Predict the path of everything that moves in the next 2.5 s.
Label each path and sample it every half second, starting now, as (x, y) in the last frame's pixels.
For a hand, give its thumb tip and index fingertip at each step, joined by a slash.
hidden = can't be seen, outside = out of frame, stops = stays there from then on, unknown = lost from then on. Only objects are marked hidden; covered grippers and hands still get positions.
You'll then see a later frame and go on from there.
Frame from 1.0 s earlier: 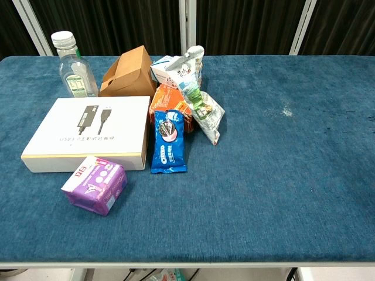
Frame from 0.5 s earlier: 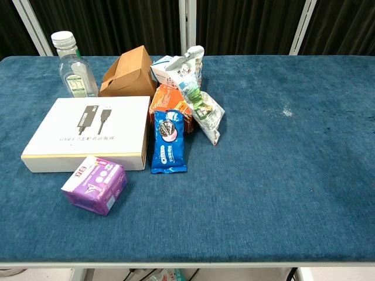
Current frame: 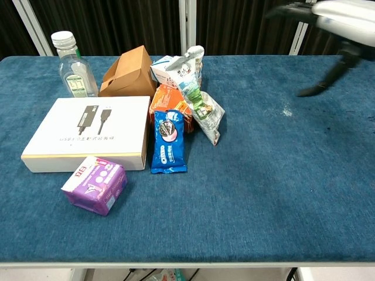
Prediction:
white and green snack bag: (196, 94) (196, 94) (196, 94) (198, 96) (207, 84) (185, 34)
five-fingered robot hand: (298, 94)/(267, 15) (238, 91)/(201, 29) (215, 99)/(176, 43) (202, 95)/(177, 54) (206, 75)/(201, 45) outside

